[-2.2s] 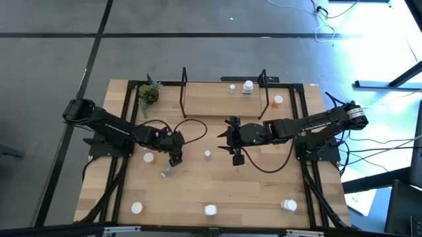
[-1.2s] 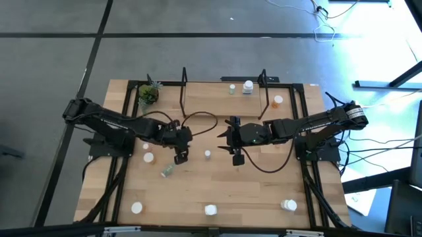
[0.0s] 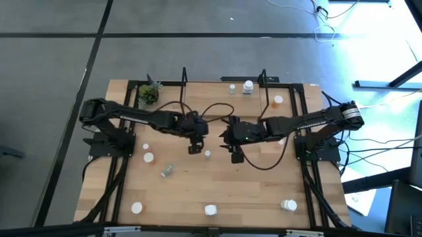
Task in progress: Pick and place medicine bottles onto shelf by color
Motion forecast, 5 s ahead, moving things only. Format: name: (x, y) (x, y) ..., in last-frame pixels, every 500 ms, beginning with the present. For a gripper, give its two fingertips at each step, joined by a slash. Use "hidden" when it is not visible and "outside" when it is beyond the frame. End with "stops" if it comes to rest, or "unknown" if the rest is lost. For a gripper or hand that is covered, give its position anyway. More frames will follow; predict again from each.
robot's left gripper: (204, 133)/(205, 137) (210, 136)/(210, 140) (211, 138)/(211, 142) (210, 139)/(210, 142) (210, 139)/(210, 142) (210, 140)/(210, 143) (210, 139)/(210, 144) (210, 137)/(210, 148) (207, 133)/(207, 146) (201, 129)/(202, 143) (188, 133)/(191, 147)
robot's right gripper: (220, 146)/(220, 137) (229, 150)/(229, 141) (235, 156)/(233, 146) (236, 156)/(234, 147) (235, 145)/(236, 136) stops

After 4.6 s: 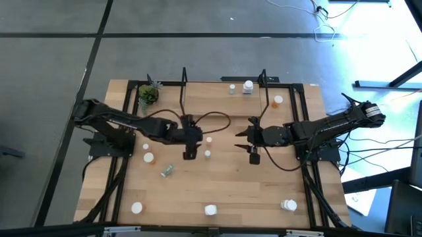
robot's left gripper: (200, 130)/(201, 144) (187, 133)/(190, 146) stops
robot's right gripper: (235, 145)/(235, 136) (235, 145)/(235, 136) (233, 146)/(234, 138) (224, 143)/(226, 135) (215, 144)/(216, 136) (212, 143)/(211, 136) (211, 143)/(210, 136) (210, 142)/(210, 134) (209, 142)/(208, 134) stops

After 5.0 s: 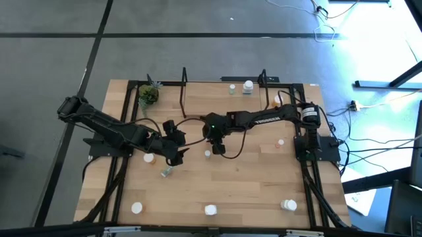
small pink bottle with white cap: (209, 141) (208, 129) (212, 104) hidden hidden hidden hidden hidden hidden hidden (220, 90)
robot's left gripper: (186, 135)/(189, 148) (186, 135)/(189, 148) (186, 134)/(189, 147) (186, 133)/(189, 146) (186, 126)/(191, 139) (186, 126)/(191, 139) (186, 126)/(191, 139) (186, 126)/(191, 139) (186, 126)/(191, 139) (185, 127)/(190, 139) (185, 132)/(190, 145)
robot's right gripper: (207, 142)/(207, 137) (206, 125)/(206, 121) (211, 106)/(212, 102) (218, 89)/(221, 85) (220, 89)/(223, 86) (217, 91)/(220, 87) (217, 91)/(220, 87) (217, 92)/(220, 87) (217, 87)/(221, 82) (212, 90)/(215, 83) (219, 133)/(217, 124)

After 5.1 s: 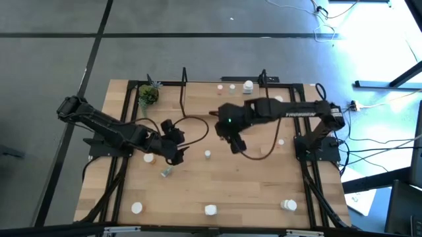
robot's left gripper: (185, 134)/(189, 147) (182, 143)/(185, 157) (179, 152)/(180, 166) (157, 149)/(160, 163) (145, 152)/(144, 166) (150, 157)/(149, 172) (150, 154)/(149, 168) (150, 152)/(150, 165) (149, 151)/(150, 164) stops
robot's right gripper: (221, 140)/(218, 131) (231, 166)/(228, 157) (231, 183)/(227, 174) (229, 182)/(226, 173) (220, 170)/(219, 160) (215, 162)/(215, 152) stops

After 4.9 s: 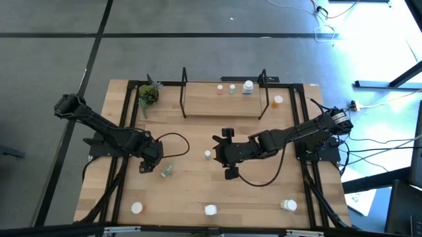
orange pill bottle with white cap: hidden hidden hidden hidden (169, 139) (185, 103) (195, 88) (200, 89) stops
robot's left gripper: (151, 149)/(152, 161) (151, 149)/(152, 160) (152, 151)/(153, 159) (155, 151)/(156, 159) (168, 133)/(169, 142) (182, 95)/(184, 104) (200, 76)/(200, 85) (202, 82)/(201, 89) stops
robot's right gripper: (214, 159)/(214, 149) (214, 159)/(214, 149) (214, 158)/(214, 148) (215, 154)/(214, 145) (219, 150)/(220, 140) (220, 143)/(221, 133) (220, 139)/(221, 130) (220, 135)/(222, 126) (223, 129)/(226, 120) (224, 119)/(229, 111) (223, 115)/(228, 108)

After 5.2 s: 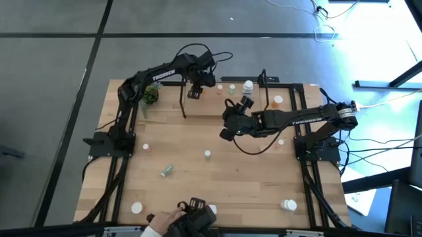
robot's left gripper: (203, 84)/(201, 91) (203, 85)/(201, 91) (203, 85)/(201, 92) (203, 86)/(201, 93) (202, 87)/(200, 93) (203, 85)/(201, 92) (204, 83)/(201, 92) (203, 83)/(201, 92) (203, 83)/(201, 92) (201, 79)/(200, 89) (191, 81)/(192, 91)
robot's right gripper: (223, 115)/(228, 108) (222, 118)/(227, 110) (219, 132)/(222, 124) stops

